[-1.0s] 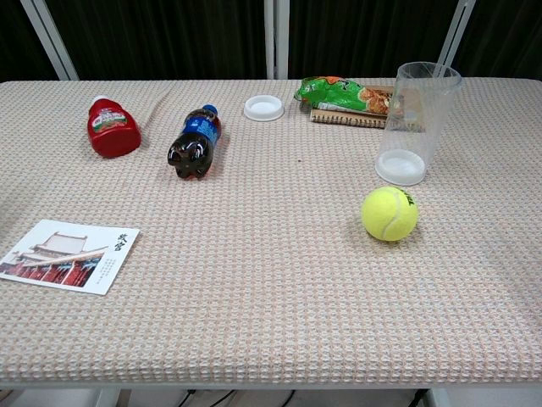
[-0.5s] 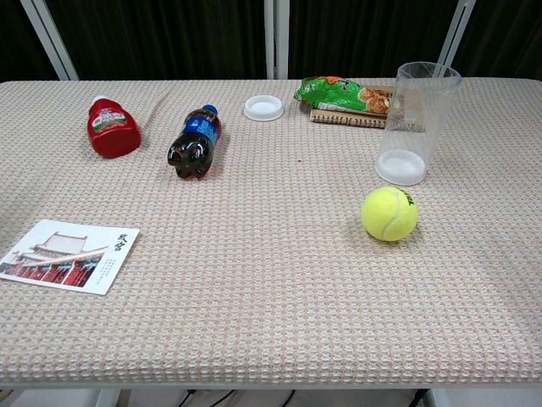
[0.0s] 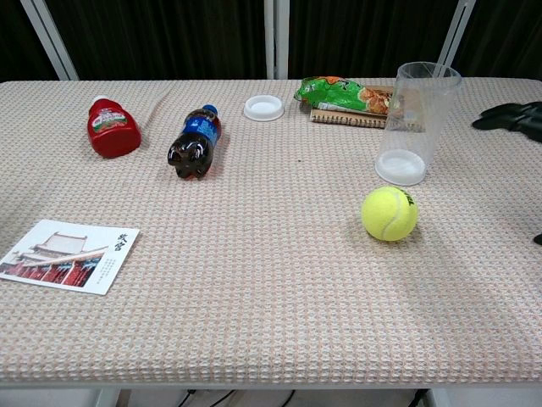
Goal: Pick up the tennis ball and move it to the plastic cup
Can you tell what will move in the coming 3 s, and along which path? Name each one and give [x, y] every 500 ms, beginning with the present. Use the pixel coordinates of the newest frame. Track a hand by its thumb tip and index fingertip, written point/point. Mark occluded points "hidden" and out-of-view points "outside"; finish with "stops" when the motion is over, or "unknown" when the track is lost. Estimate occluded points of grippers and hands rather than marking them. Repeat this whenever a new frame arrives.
yellow tennis ball: [390, 214] [390, 214] [386, 210] [393, 183] [432, 63] [444, 30] [423, 95]
five-fingered robot hand: [534, 240]/[473, 125] [440, 248]/[386, 160] [396, 243]/[348, 172] [393, 214]/[359, 166] [424, 102]/[401, 45] [434, 65]/[418, 12] [436, 63]/[418, 6]

